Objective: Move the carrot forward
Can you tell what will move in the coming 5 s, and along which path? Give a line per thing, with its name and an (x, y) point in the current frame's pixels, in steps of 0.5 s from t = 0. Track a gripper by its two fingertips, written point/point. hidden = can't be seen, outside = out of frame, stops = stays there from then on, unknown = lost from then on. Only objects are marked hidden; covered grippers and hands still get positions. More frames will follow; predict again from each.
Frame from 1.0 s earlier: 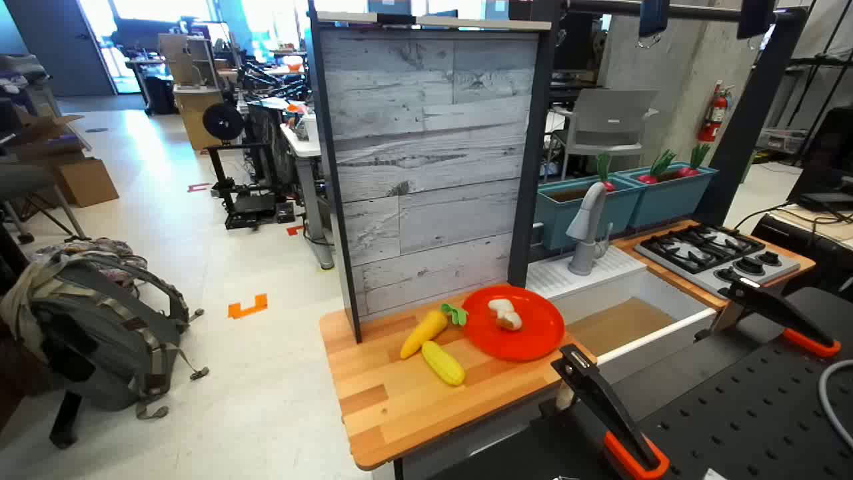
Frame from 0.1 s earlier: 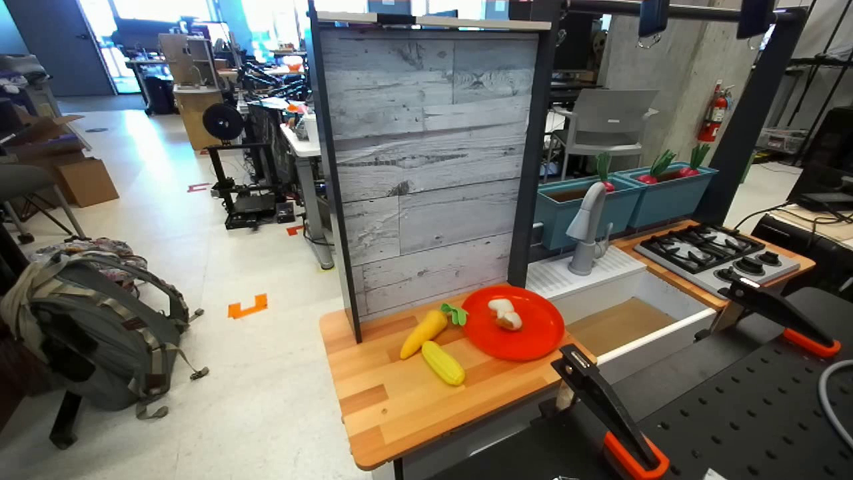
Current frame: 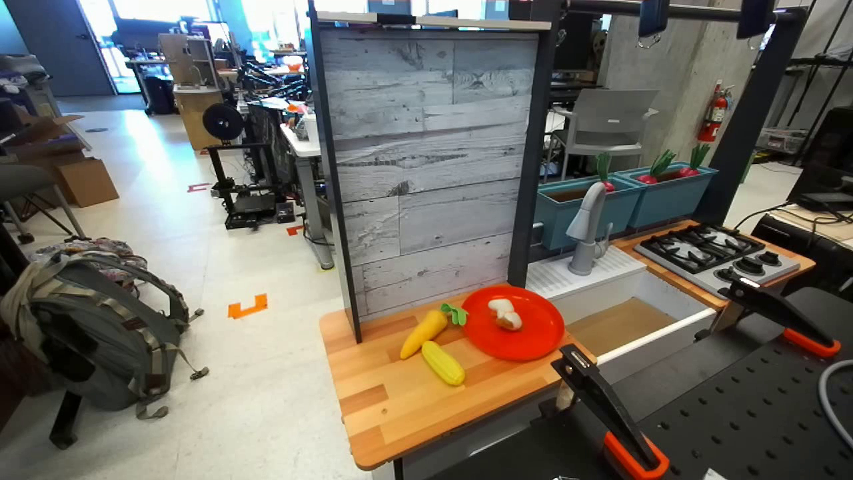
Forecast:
gripper: (752, 33)/(660, 33) (736, 53)/(646, 53) (624, 146)/(551, 138) (540, 221)/(473, 208) (494, 265)/(435, 248) (478, 292)/(425, 276) (471, 309)/(419, 296) (463, 322)/(411, 312) (450, 340)/(406, 332) (438, 334)/(409, 329) (450, 325)/(401, 315)

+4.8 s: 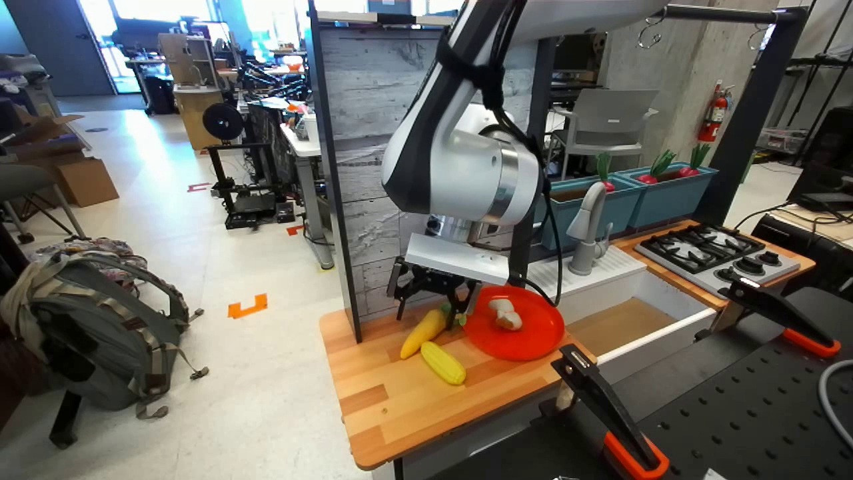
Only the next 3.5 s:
orange toy carrot with green leaves: (429, 329) (425, 328) (422, 331) (408, 323) (412, 356) (416, 384) (423, 389) (426, 384)
gripper: (445, 328)/(402, 319) (444, 328)/(408, 321) (428, 327)/(419, 325) (411, 316)/(406, 315) (412, 344)/(406, 344) (416, 375)/(409, 376) (426, 376)/(416, 380) (443, 364)/(403, 377)

